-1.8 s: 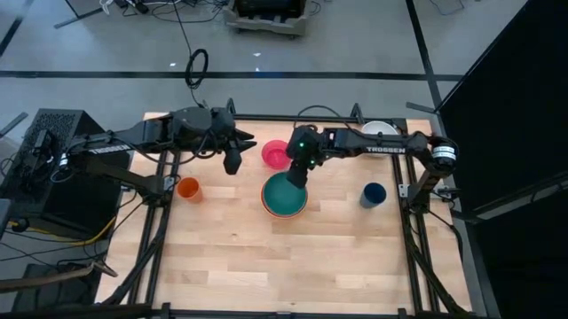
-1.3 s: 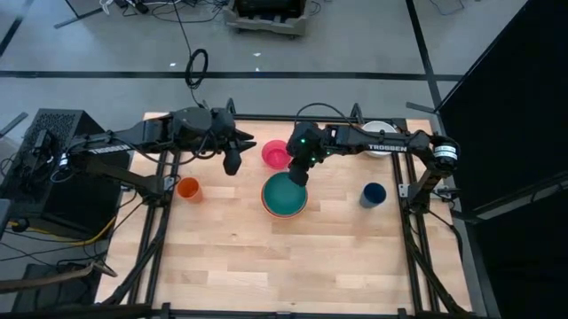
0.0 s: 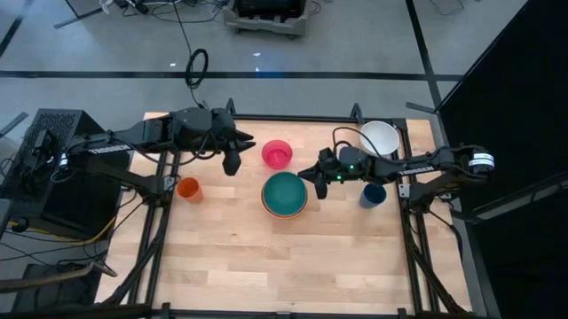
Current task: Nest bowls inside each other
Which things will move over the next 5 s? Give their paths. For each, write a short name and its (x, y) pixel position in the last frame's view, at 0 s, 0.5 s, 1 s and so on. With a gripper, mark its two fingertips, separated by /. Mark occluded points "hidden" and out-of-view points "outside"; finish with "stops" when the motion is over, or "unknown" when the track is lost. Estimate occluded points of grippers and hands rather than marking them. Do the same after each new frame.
white bowl: (379, 139) (379, 139) (379, 139) (379, 139) (379, 139) (379, 139) (379, 139) (379, 139) (379, 139) (380, 141) (347, 148)
robot's right gripper: (298, 174)/(298, 174) (295, 182)/(295, 182) (290, 174)/(290, 174) (284, 176)/(284, 176) (274, 174)/(274, 174) (282, 163)/(282, 163) (341, 143)/(341, 143) (358, 146)/(361, 145) (359, 154)/(369, 148) (361, 159)/(367, 156) (357, 146)/(357, 146)

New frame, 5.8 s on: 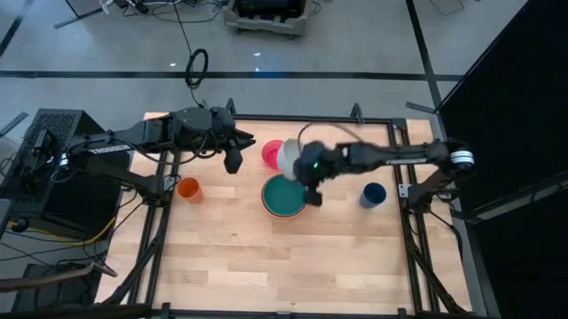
white bowl: (296, 159) (292, 171) (289, 184) (288, 190) stops
robot's right gripper: (296, 177)/(296, 177) (292, 207)/(292, 207) (289, 209)/(288, 207) (285, 206)/(284, 197) (274, 195)/(275, 190) (278, 180)/(278, 180) (283, 180)/(283, 180) (284, 187)/(284, 187) (283, 193)/(283, 193) (283, 171)/(283, 171) (292, 170)/(292, 170)

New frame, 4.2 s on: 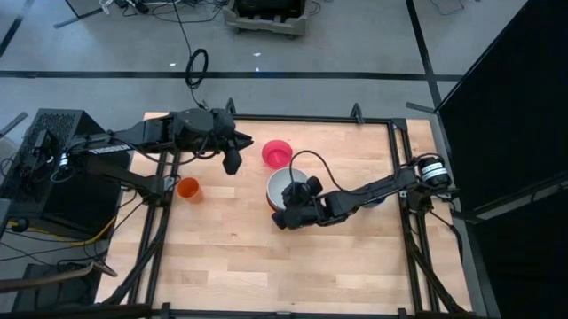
pink bowl: (277, 155) (277, 155) (277, 155) (277, 155) (277, 155) (277, 155) (277, 155) (277, 157) (277, 159) (277, 162) (282, 166)
robot's right gripper: (283, 193)/(283, 193) (284, 170)/(284, 170) (297, 169)/(297, 169) (297, 156)/(297, 156) (289, 141)/(289, 141) (287, 150)/(288, 150) (288, 145)/(292, 141) (290, 146)/(294, 142) (288, 159)/(293, 155) (286, 157)/(289, 155) (287, 145)/(287, 145)

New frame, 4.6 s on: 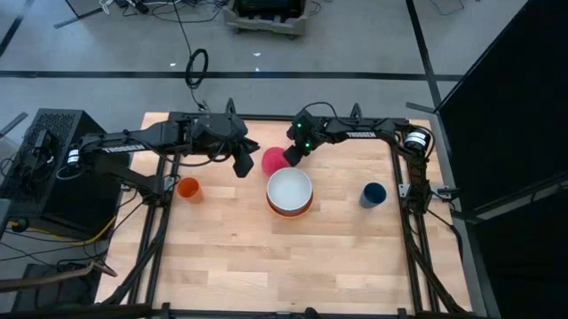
pink bowl: (277, 162) (284, 167) (290, 172) (292, 179) (291, 188) stops
robot's left gripper: (258, 144)/(259, 146) (258, 145)/(259, 147) (258, 144)/(259, 147) (258, 145)/(259, 147) (256, 147)/(257, 149) (248, 150)/(249, 152) (222, 144)/(223, 145) (215, 158)/(215, 159) (195, 179)/(195, 181) (190, 190)/(192, 195) (191, 194)/(195, 200)
robot's right gripper: (286, 156)/(288, 154) (288, 139)/(288, 139) (297, 152)/(297, 152) (304, 175)/(304, 175) (300, 178)/(301, 176) (294, 157)/(296, 152) (317, 129)/(318, 128) (338, 147)/(338, 147) (357, 165)/(357, 165) (363, 169)/(363, 169) (363, 169)/(363, 169)

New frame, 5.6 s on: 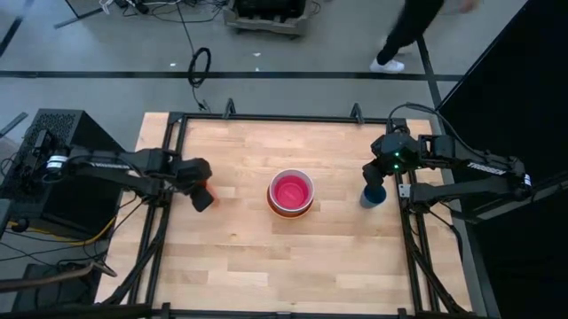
orange cup: (205, 192) (238, 190) (245, 196) stops
blue cup: (373, 195) (373, 195) (373, 195) (373, 195) (373, 195) (373, 195) (373, 195) (368, 194) (356, 192) (344, 190) (337, 191)
robot's left gripper: (207, 196)/(207, 196) (234, 194)/(234, 194) (245, 201)/(245, 201) (249, 202)/(249, 203) (254, 199)/(254, 204) (258, 189)/(258, 195) (259, 186)/(259, 193) (258, 186)/(259, 193) (262, 179)/(262, 186) (262, 165)/(263, 168) (256, 154)/(256, 154)
robot's right gripper: (363, 168)/(363, 168) (363, 167)/(363, 167) (363, 167)/(363, 167) (363, 166)/(364, 166) (363, 167)/(364, 165) (373, 186)/(376, 182) (379, 203)/(384, 196) (374, 209)/(378, 204) (363, 205)/(364, 205) (345, 197)/(345, 197) (340, 195)/(340, 195)

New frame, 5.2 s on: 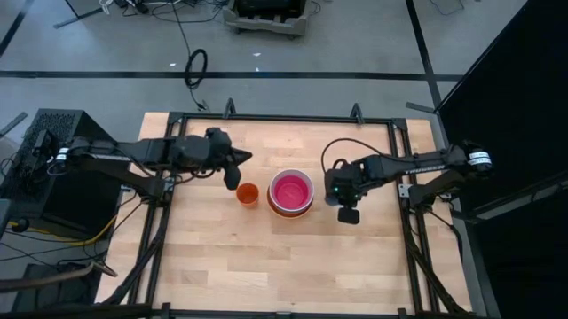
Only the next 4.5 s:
blue cup: (336, 193) (332, 198) (329, 201) (327, 205) (327, 207) (327, 202) stops
robot's right gripper: (340, 202)/(340, 202) (339, 208)/(339, 208) (334, 211)/(334, 211) (331, 214)/(331, 214) (331, 213)/(331, 211) (332, 210)/(332, 210) (332, 211)/(332, 211) (327, 212)/(327, 209) (328, 212)/(328, 207) (331, 203)/(332, 198)

